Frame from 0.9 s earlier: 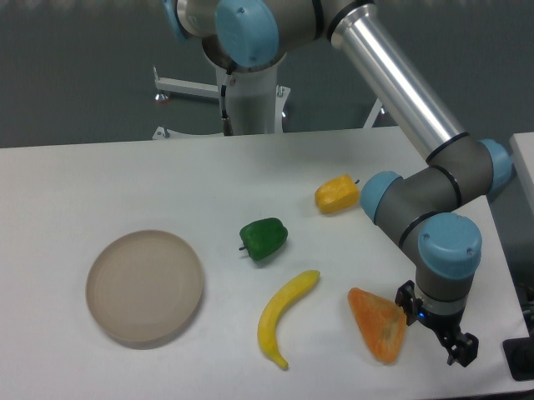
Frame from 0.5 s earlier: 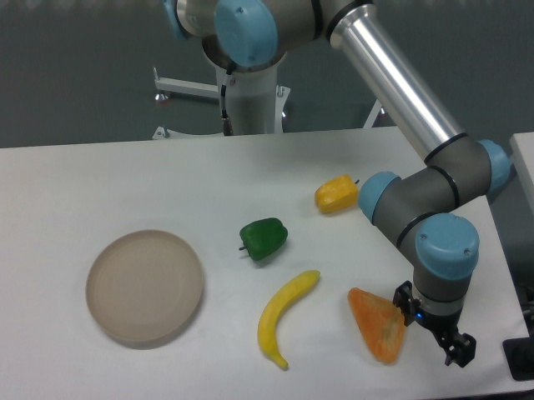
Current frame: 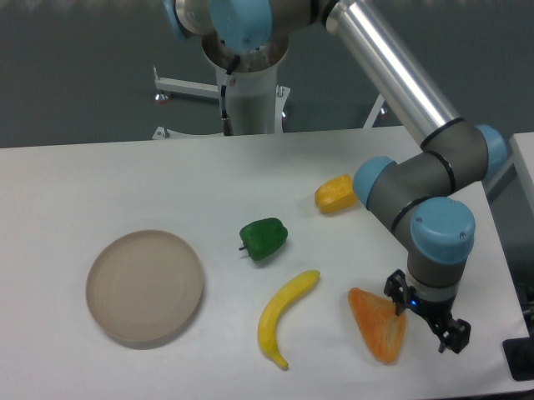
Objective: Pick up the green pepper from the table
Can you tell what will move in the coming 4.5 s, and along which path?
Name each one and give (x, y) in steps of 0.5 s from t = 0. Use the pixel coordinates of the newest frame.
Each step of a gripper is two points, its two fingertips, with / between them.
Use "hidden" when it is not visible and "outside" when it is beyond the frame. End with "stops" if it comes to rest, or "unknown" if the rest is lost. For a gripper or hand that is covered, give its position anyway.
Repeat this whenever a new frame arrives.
green bell pepper: (264, 238) (264, 238) (264, 238) (264, 238) (264, 238) (264, 238) (264, 238) (264, 238) (284, 242) (345, 262)
gripper: (444, 348)/(404, 314) (413, 306)/(371, 277) (351, 274)/(316, 242) (306, 260)/(279, 226) (293, 248)/(267, 214) (284, 249)/(259, 215) (278, 247)/(252, 214) (273, 246)/(258, 226) (284, 245)/(273, 232) (358, 266)/(345, 254)

